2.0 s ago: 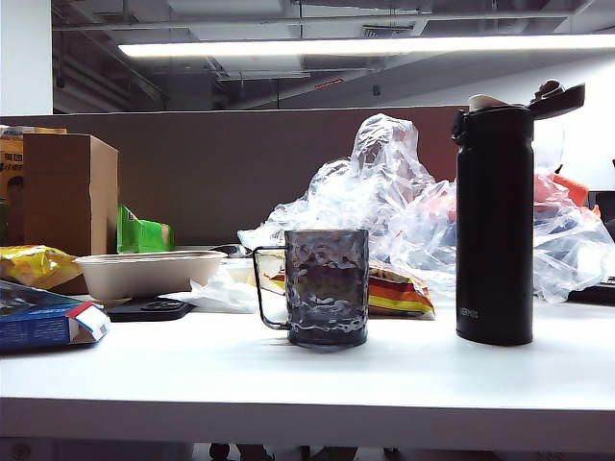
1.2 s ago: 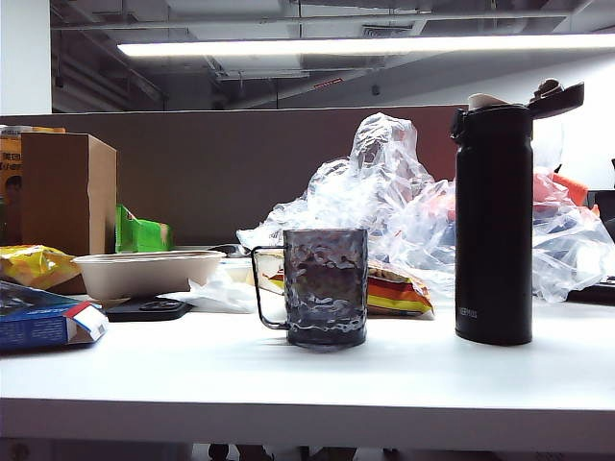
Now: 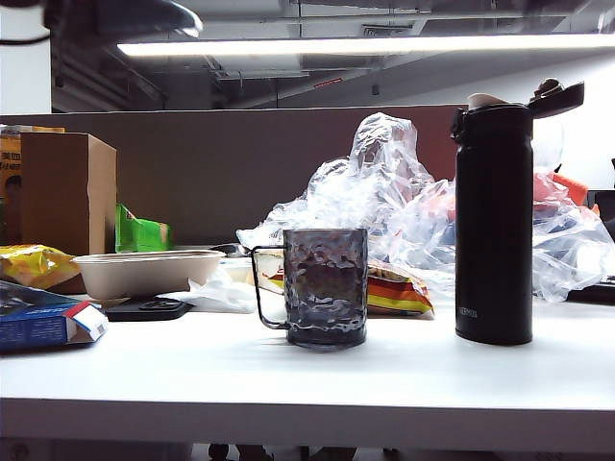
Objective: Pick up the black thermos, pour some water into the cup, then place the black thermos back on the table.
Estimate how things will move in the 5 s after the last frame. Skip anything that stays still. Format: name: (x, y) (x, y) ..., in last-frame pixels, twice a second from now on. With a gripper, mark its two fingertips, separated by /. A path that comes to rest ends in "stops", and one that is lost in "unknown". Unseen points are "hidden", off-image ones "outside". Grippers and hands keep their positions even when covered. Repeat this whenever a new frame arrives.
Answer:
black thermos: (497, 217) (497, 217) (497, 217) (497, 217) (497, 217) (480, 207) (436, 180) (413, 163) (415, 157) (419, 157) (415, 154)
robot's left gripper: (198, 24)/outside (216, 65)/(273, 17) (222, 83)/(279, 41) (222, 83)/(280, 41) (222, 83)/(280, 41) (225, 76)/(282, 32) (224, 162)/(281, 144) (224, 183)/(281, 173) (217, 183)/(276, 176) (216, 183)/(275, 177) (212, 183)/(271, 178)
robot's right gripper: (525, 21)/(603, 38) (503, 155)/(587, 157) (469, 212)/(550, 209) (463, 212)/(545, 208) (450, 222)/(529, 217) (441, 185)/(494, 177) (403, 166)/(425, 126) (407, 194)/(410, 146) (414, 190)/(412, 140) (403, 187)/(412, 142) (418, 188)/(413, 138)

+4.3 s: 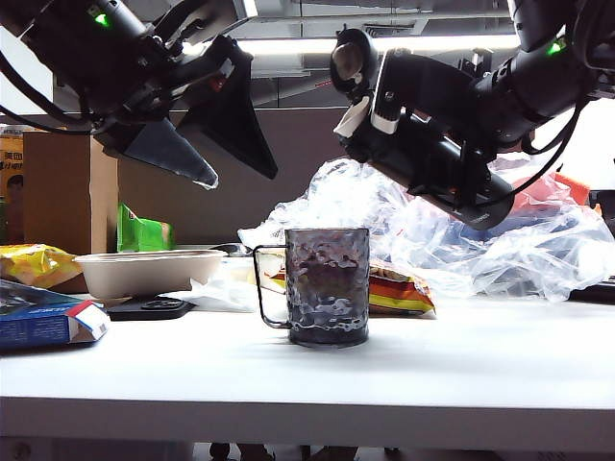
black thermos: (420, 158) (417, 155) (410, 152) (408, 153) (407, 152) (406, 152) (406, 152) (412, 153) (407, 154) (412, 170) (467, 183)
robot's left gripper: (216, 183)/(275, 176) (216, 183)/(275, 177) (209, 183)/(269, 180) (206, 189)/(266, 186) (206, 189)/(266, 186) (204, 192)/(264, 190) (204, 192)/(264, 190) (204, 193)/(263, 191) (204, 193)/(264, 190) (210, 193)/(271, 184) (234, 168)/(293, 152)
robot's right gripper: (408, 188)/(417, 143) (417, 189)/(415, 140) (411, 188)/(401, 136) (413, 187)/(400, 136) (413, 186)/(399, 134) (413, 185)/(399, 134) (414, 185)/(399, 133) (410, 185)/(403, 134) (391, 173)/(419, 146) (358, 152)/(389, 151) (434, 172)/(475, 171)

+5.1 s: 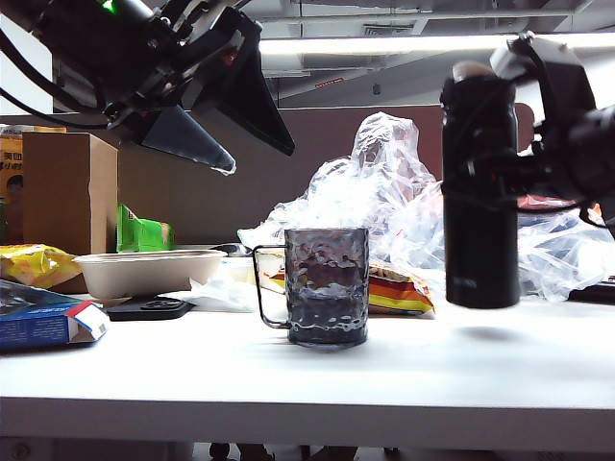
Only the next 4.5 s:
black thermos: (480, 183) (481, 216) (486, 218) stops
robot's left gripper: (234, 168)/(293, 152) (234, 168)/(293, 152) (234, 168)/(293, 152) (236, 86)/(240, 83) outside (49, 110)/(51, 108) (45, 211)/(46, 210) (24, 209)/(26, 208) outside outside
robot's right gripper: (447, 187)/(490, 184) (451, 218)/(496, 217) (448, 235)/(512, 232) (527, 132)/(529, 133) outside outside outside outside outside outside

